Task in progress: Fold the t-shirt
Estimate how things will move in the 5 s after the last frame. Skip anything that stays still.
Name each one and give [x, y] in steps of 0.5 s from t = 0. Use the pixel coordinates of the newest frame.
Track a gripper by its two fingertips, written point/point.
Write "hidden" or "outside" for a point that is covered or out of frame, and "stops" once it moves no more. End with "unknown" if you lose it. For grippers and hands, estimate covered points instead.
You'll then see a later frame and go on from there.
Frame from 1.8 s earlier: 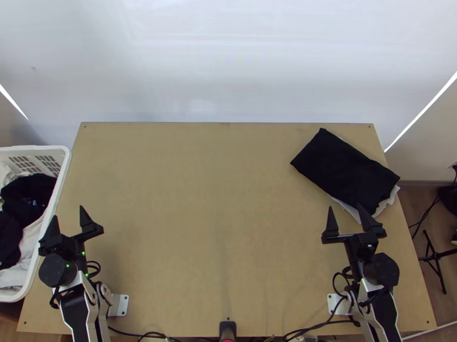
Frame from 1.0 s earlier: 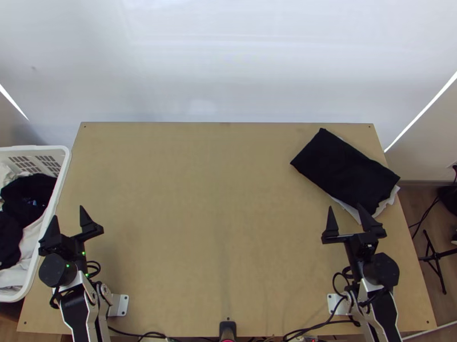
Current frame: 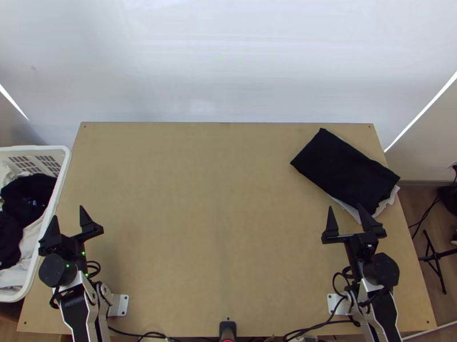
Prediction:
dark navy t-shirt: [6, 238] [6, 238] [6, 238] hidden hidden [6, 238] [6, 238] [6, 238] [5, 234] [9, 209] [59, 193]
robot's left gripper: [64, 217]/[91, 208] [65, 217]/[91, 208] [66, 214]/[93, 206] [23, 200]/[54, 187] outside outside outside outside outside outside [87, 147]/[87, 147]

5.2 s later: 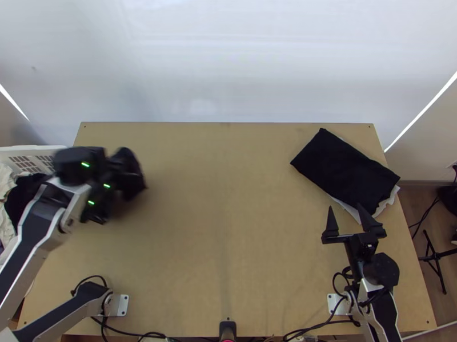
dark navy t-shirt: [89, 191] [114, 198] [139, 205] [154, 209] [157, 211] [159, 212] stops
robot's left gripper: [128, 159]/[128, 159] [202, 182]/[202, 183] [253, 198]/[253, 199] [223, 242]/[223, 242] [219, 274]/[227, 289] [212, 191]/[230, 210] [182, 174]/[202, 187] [116, 149]/[140, 148] [64, 163]/[89, 153] [55, 175]/[81, 164] [54, 179]/[82, 170]
robot's right gripper: [327, 207]/[357, 203] [327, 207]/[357, 203] [327, 207]/[357, 203] [327, 207]/[357, 203] [327, 207]/[357, 203] [327, 207]/[357, 203] [327, 207]/[357, 203] [327, 207]/[357, 203] [325, 207]/[353, 204] [312, 207]/[338, 201] [273, 189]/[296, 184]

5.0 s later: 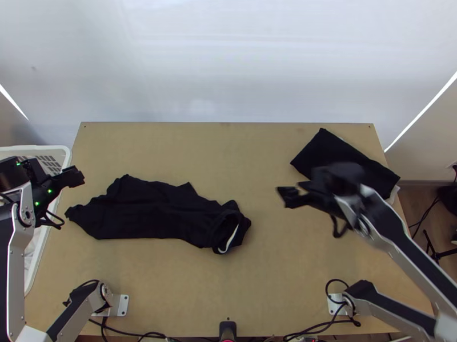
dark navy t-shirt: [160, 213] [160, 213] [160, 213] [168, 220] [170, 222] [170, 222] [170, 222] [170, 222] [171, 221] [175, 221] [182, 221]
robot's left gripper: [54, 179]/[82, 170] [53, 180]/[81, 171] [51, 179]/[79, 170] [53, 174]/[81, 166] [57, 168]/[84, 161] [56, 164]/[83, 156] [55, 161]/[83, 154] [56, 161]/[83, 153] [57, 160]/[84, 153] [74, 169]/[101, 163] [121, 192]/[144, 196]
robot's right gripper: [273, 189]/[296, 184] [232, 216]/[252, 212] [236, 226]/[237, 226] [258, 288]/[264, 278] [250, 258]/[255, 253] [235, 234]/[242, 230] [242, 238]/[251, 234] [237, 244]/[246, 239] [241, 239]/[242, 238] [268, 229]/[268, 229] [283, 240]/[283, 240]

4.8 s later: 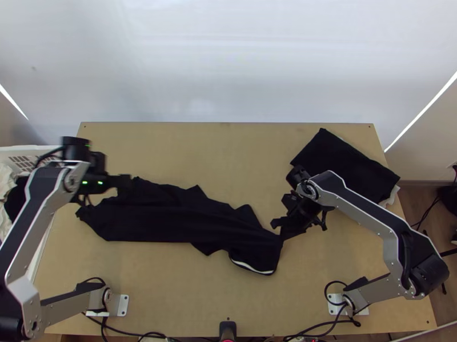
dark navy t-shirt: [181, 221] [182, 220] [183, 219] [181, 217] [178, 202] [179, 186] [185, 197] [187, 206] [184, 209] stops
robot's left gripper: [110, 185]/[135, 186] [119, 187]/[142, 193] [125, 193]/[128, 195] [124, 186]/[124, 186] [99, 132]/[99, 132] [78, 104]/[78, 104] [103, 166]/[103, 166] [106, 228]/[106, 228] [107, 238]/[124, 254] [119, 200]/[141, 202] [119, 181]/[139, 181]
robot's right gripper: [281, 241]/[281, 241] [282, 230]/[282, 230] [280, 220]/[280, 220] [281, 219]/[281, 219] [281, 214]/[281, 214] [283, 186]/[283, 186] [283, 208]/[283, 208] [284, 211]/[284, 211] [284, 210]/[284, 210] [282, 208]/[282, 208] [282, 207]/[282, 207]

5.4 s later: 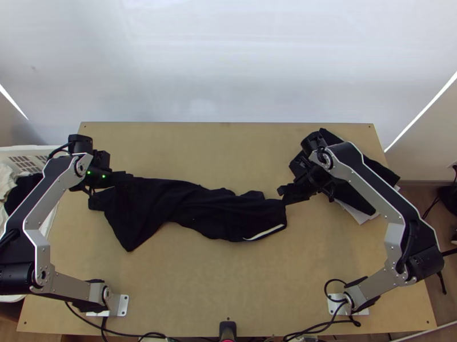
dark navy t-shirt: [183, 209] [183, 209] [183, 209] [183, 209] [185, 192] [190, 153] [195, 113] [201, 129] [208, 179] [217, 194] [227, 200]
robot's left gripper: [121, 184]/[130, 183] [123, 188]/[130, 187] [123, 189]/[131, 189] [126, 191]/[133, 190] [112, 169]/[112, 169] [63, 119]/[63, 119] [26, 74]/[26, 74] outside [2, 116]/[2, 116] [6, 131]/[6, 131] outside
robot's right gripper: [281, 206]/[281, 206] [281, 205]/[281, 205] [281, 205]/[282, 205] [281, 205]/[282, 205] [286, 195]/[286, 195] [301, 131]/[301, 131] [331, 78]/[332, 78] [389, 99]/[389, 99] [403, 161]/[403, 161] [406, 175]/[406, 175] outside

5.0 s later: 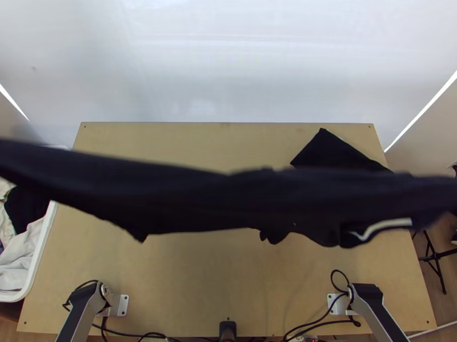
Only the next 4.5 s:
dark navy t-shirt: [227, 200] [229, 252] [232, 229] [227, 213] [216, 196] stops
robot's left gripper: outside outside [100, 169]/[100, 169] [115, 153]/[115, 153] [117, 133]/[117, 133] [106, 127]/[122, 116] [112, 147]/[134, 141] [114, 160]/[137, 156] [114, 160]/[139, 156] [115, 170]/[140, 169]
robot's right gripper: outside outside [342, 158]/[342, 158] [314, 148]/[314, 148] [298, 133]/[298, 133] [286, 126]/[306, 129] [296, 190]/[313, 193] [304, 226]/[314, 228] [296, 227]/[306, 228] [293, 229]/[299, 230]

